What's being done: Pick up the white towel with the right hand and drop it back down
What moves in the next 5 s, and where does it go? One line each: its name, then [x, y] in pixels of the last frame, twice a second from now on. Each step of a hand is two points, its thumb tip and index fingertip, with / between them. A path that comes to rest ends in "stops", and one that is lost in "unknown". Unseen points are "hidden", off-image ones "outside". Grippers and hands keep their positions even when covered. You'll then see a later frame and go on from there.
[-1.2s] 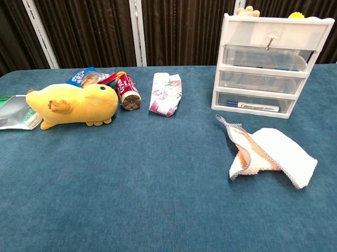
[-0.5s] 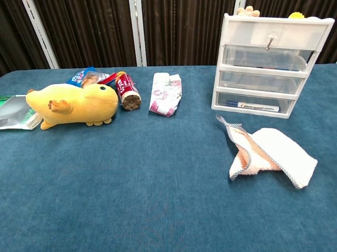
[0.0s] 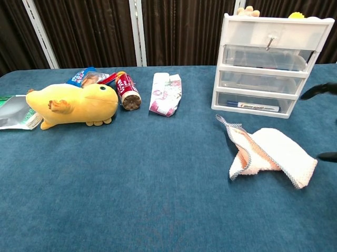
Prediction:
white towel with checkered trim: [272, 153] [272, 154] [271, 155] [270, 157] [268, 152] [262, 114] [291, 72] [283, 71] [280, 74] [271, 93] [261, 116]
right robot hand: [318, 156]/[301, 98] [260, 162]/[254, 113] [251, 169]/[247, 124] [253, 172]/[250, 135] [251, 155]/[250, 130] [255, 111]/[257, 84] [289, 71]/[293, 38] [279, 67]/[284, 37] [275, 70]/[279, 41] [269, 90]/[272, 56] [262, 113]/[264, 73]

